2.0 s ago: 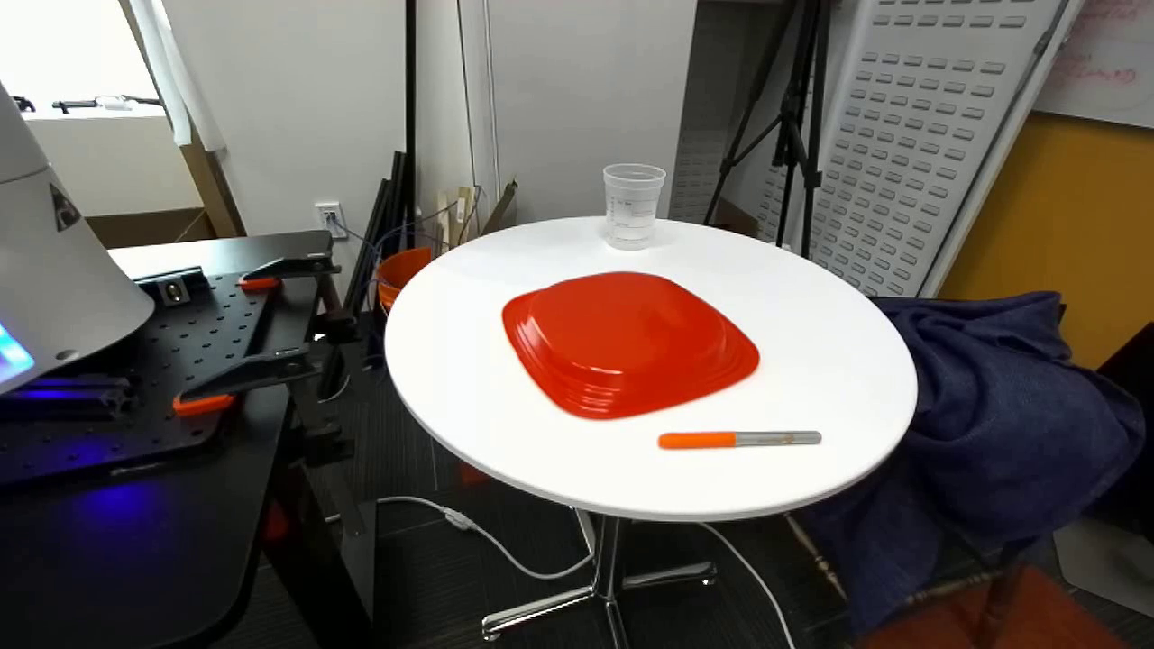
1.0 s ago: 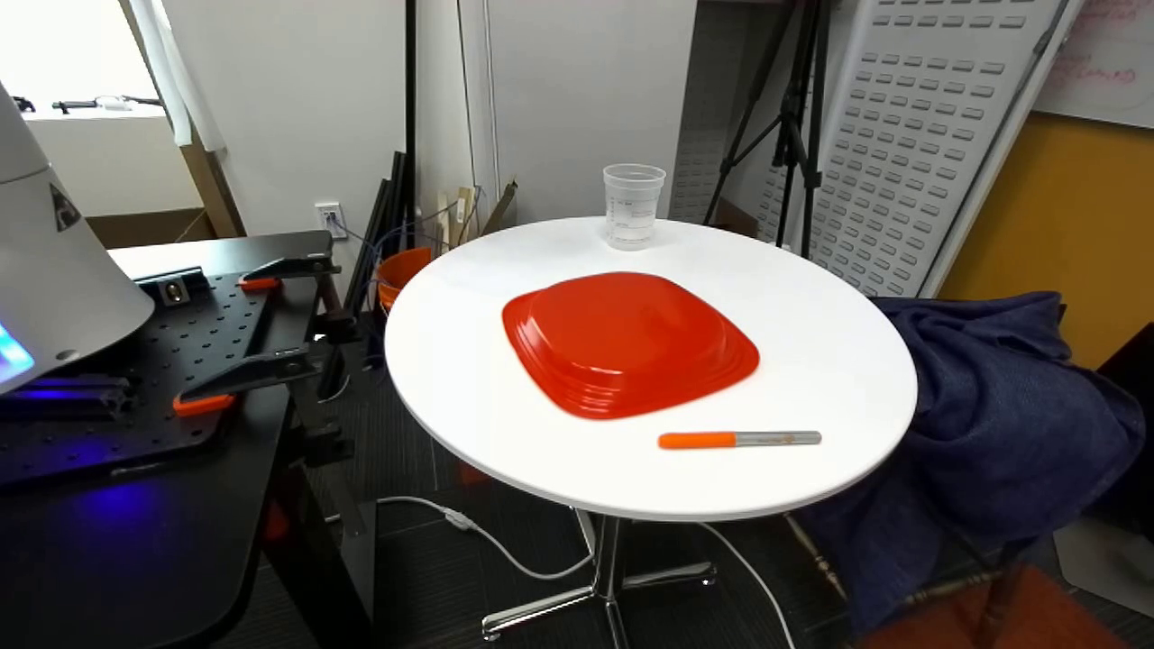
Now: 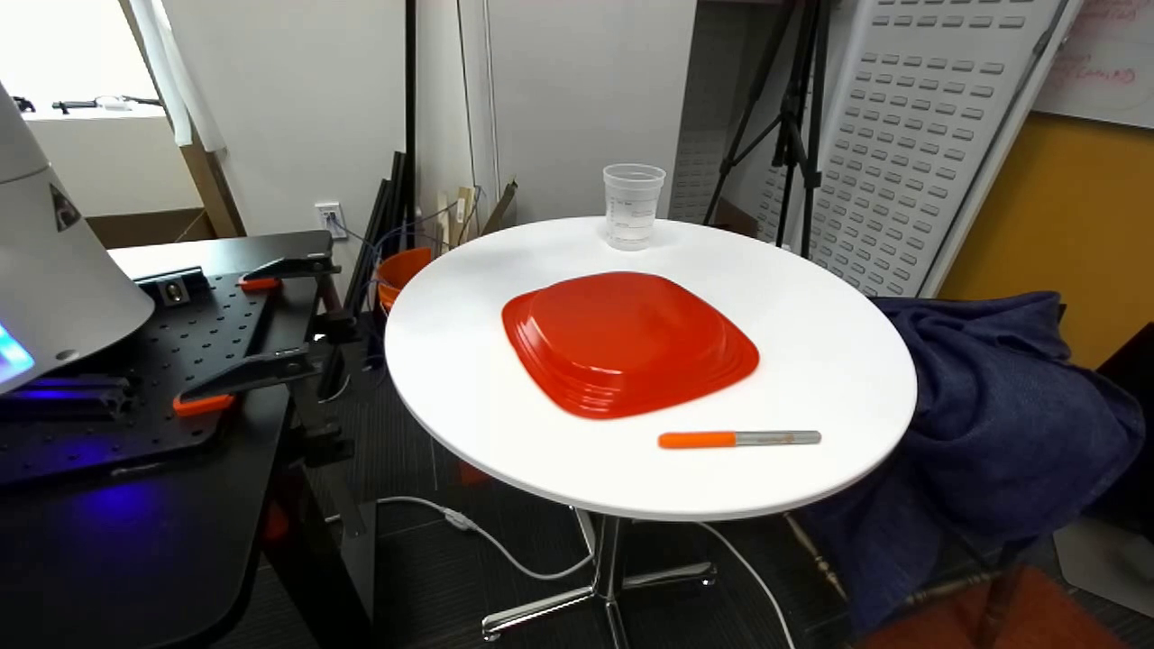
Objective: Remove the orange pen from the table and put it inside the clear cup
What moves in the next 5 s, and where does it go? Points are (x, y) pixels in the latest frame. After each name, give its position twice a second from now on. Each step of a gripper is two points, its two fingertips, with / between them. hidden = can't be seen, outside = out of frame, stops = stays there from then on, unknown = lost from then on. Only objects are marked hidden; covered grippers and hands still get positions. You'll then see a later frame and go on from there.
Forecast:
gripper: outside outside outside outside (740, 80)/(713, 60) (738, 94)/(713, 71) (774, 208)/(746, 167) (830, 294)/(789, 243) (836, 360)/(797, 299) (809, 396)/(781, 329) (789, 425)/(765, 356)

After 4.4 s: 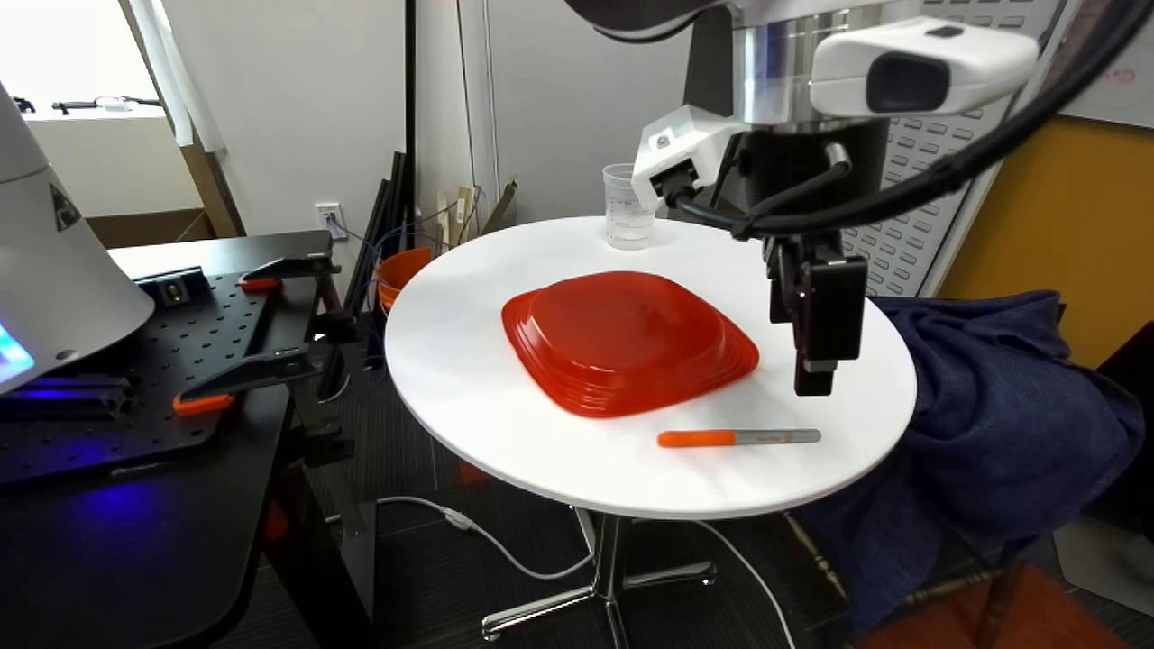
orange and grey pen: (739, 438) (739, 438) (739, 438) (739, 438) (739, 438) (739, 438) (739, 438) (738, 431) (742, 429) (778, 401) (826, 362)
gripper: (816, 391)/(786, 324) (790, 421)/(765, 352) (795, 439)/(770, 367) (806, 455)/(778, 382) (801, 461)/(775, 392) (787, 468)/(765, 402) (791, 470)/(770, 412) (794, 449)/(788, 435) (794, 447)/(790, 437) (831, 433)/(826, 422) (893, 376)/(886, 367)

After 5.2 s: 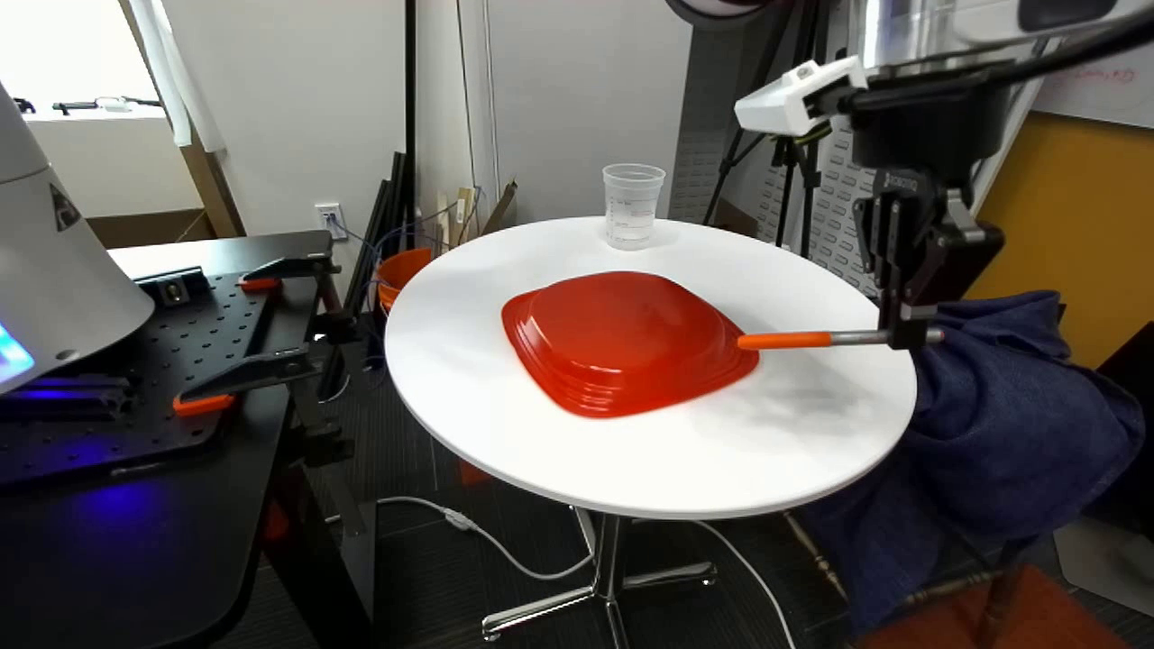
orange and grey pen: (838, 339) (868, 273) (880, 212) (866, 162) (842, 125) (811, 105) (796, 102) (793, 115) (795, 120) (791, 110) (766, 103)
gripper: (908, 348)/(899, 341) (941, 270)/(930, 267) (944, 199)/(932, 199) (928, 144)/(917, 147) (887, 92)/(878, 97) (847, 71)/(840, 76) (839, 78)/(832, 83) (834, 83)/(827, 87) (824, 100)/(818, 103) (821, 80)/(815, 83) (790, 74)/(785, 77)

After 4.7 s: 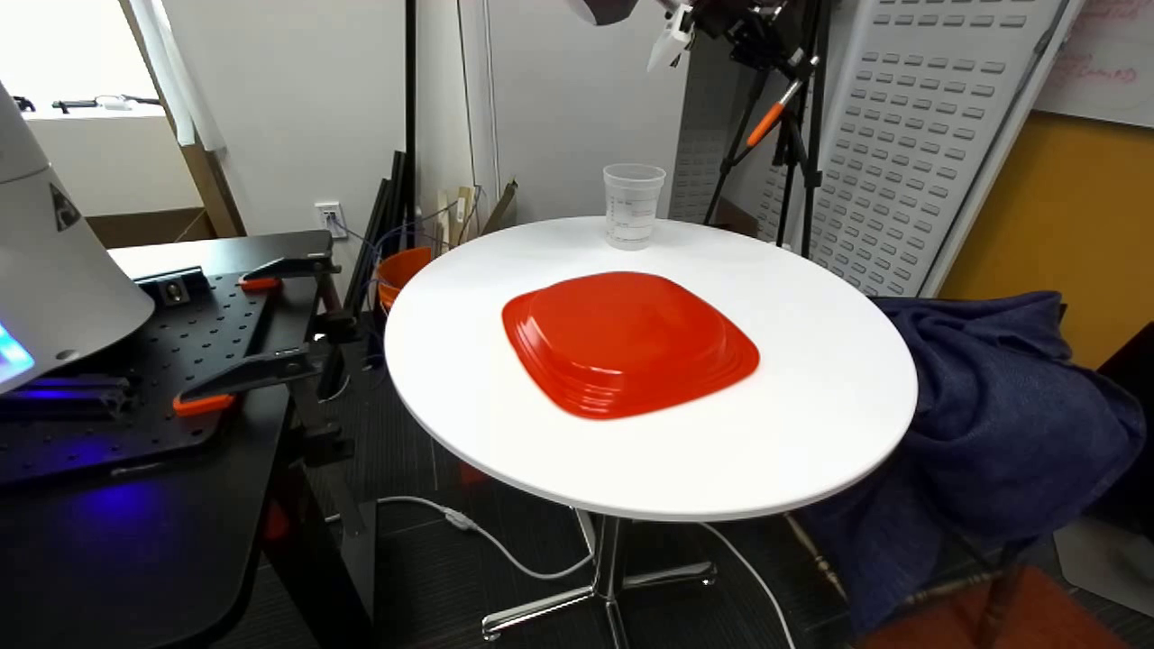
orange and grey pen: (783, 103) (752, 104) (727, 104) (706, 114) (695, 124) (693, 127) (681, 123) (661, 115) (640, 106) (648, 112) (655, 119)
gripper: (807, 74)/(802, 77) (773, 78)/(768, 80) (743, 77)/(739, 80) (721, 88)/(718, 90) (713, 102)/(710, 104) (712, 103)/(709, 105) (699, 102)/(696, 104) (669, 89)/(667, 92) (655, 79)/(653, 82) (663, 84)/(661, 88) (668, 92)/(666, 94)

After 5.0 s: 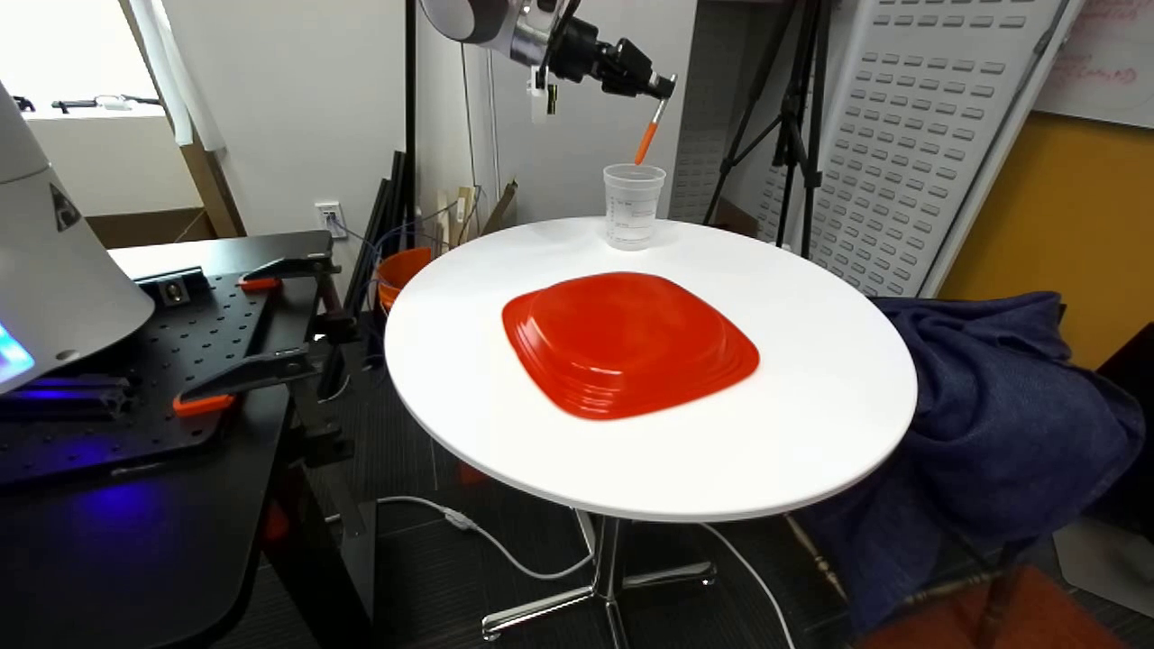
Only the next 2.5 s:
orange and grey pen: (655, 119) (645, 157) (635, 196) (631, 211) stops
gripper: (668, 92)/(666, 94) (668, 117)/(664, 121) (667, 112)/(653, 124) (648, 100)/(633, 113) (630, 74)/(619, 89) (617, 51)/(610, 67)

